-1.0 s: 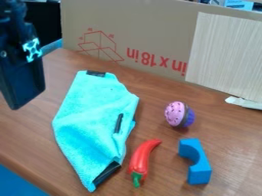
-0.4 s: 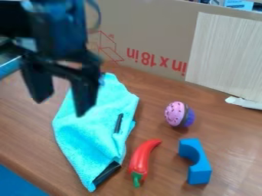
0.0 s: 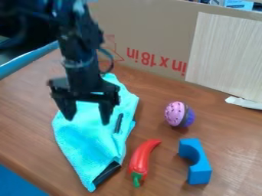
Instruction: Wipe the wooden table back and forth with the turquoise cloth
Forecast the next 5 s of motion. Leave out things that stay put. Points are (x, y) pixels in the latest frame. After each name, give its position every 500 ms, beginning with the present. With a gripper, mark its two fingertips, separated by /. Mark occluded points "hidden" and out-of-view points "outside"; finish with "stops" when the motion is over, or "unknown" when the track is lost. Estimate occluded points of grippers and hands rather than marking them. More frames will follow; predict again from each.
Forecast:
turquoise cloth: (95, 125) (95, 125) (95, 126) (96, 121) (97, 111) (97, 108) (94, 117) (87, 134) (79, 148) (82, 142) (86, 130)
black robot gripper: (70, 120)/(106, 124) (69, 122)/(102, 123) (68, 124)/(98, 122) (74, 116)/(103, 111) (83, 105)/(109, 97) (88, 100)/(112, 91) (85, 108)/(111, 100) (74, 124)/(104, 117) (65, 137)/(97, 131) (80, 119)/(108, 110) (90, 104)/(113, 94)

